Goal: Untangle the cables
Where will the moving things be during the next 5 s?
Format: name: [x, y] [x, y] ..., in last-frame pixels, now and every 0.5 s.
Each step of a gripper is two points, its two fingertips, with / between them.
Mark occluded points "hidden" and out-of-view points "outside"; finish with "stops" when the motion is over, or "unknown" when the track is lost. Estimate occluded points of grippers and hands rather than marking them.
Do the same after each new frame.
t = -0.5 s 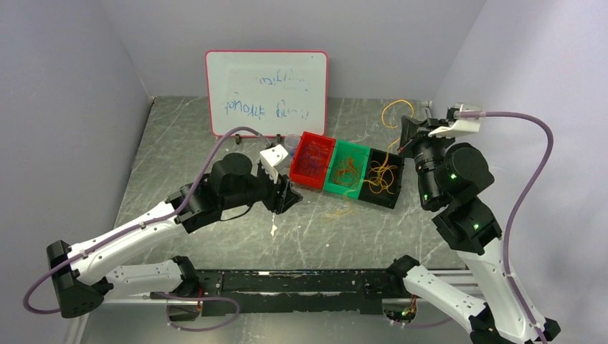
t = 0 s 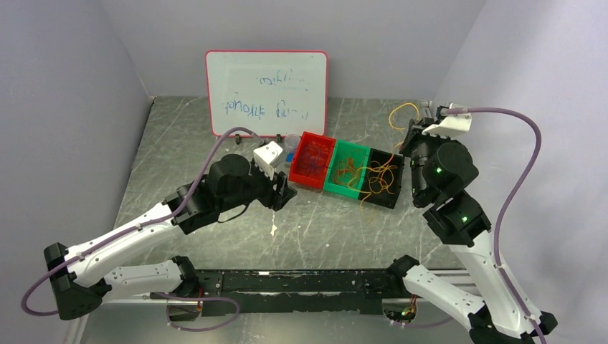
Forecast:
robot's left gripper: [284, 179]/[296, 191] [278, 177]/[292, 189] [276, 176]/[291, 188] [276, 176]/[291, 188] [277, 178]/[292, 189] [276, 179]/[291, 191] [277, 181]/[291, 192] [276, 182]/[291, 193] [272, 185]/[287, 196] [256, 177]/[273, 183] [244, 185]/[261, 192]
robot's right gripper: [414, 119]/[414, 119] [428, 93]/[428, 93] [431, 75]/[431, 75] [446, 59]/[446, 60] [469, 54]/[469, 54] [451, 67]/[451, 67] [440, 90]/[440, 90] [421, 112]/[421, 112] [407, 127]/[407, 127] [400, 144]/[401, 144] [398, 148]/[398, 148]

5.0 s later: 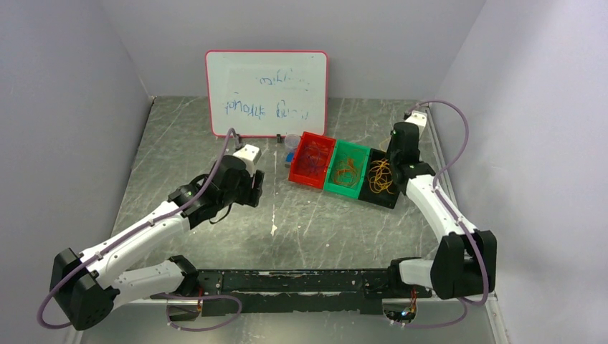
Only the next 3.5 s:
robot's left gripper: [244, 185]/[261, 191] [243, 188]/[260, 194] [243, 187]/[260, 194] [243, 187]/[260, 194] [242, 187]/[260, 194] [240, 185]/[260, 193] [196, 170]/[222, 167] [166, 173]/[196, 166]
robot's right gripper: [398, 148]/[398, 148] [391, 160]/[391, 160] [385, 171]/[385, 171] [383, 175]/[385, 176] [384, 160]/[394, 163] [382, 150]/[399, 155] [370, 145]/[396, 153] [375, 148]/[402, 152]

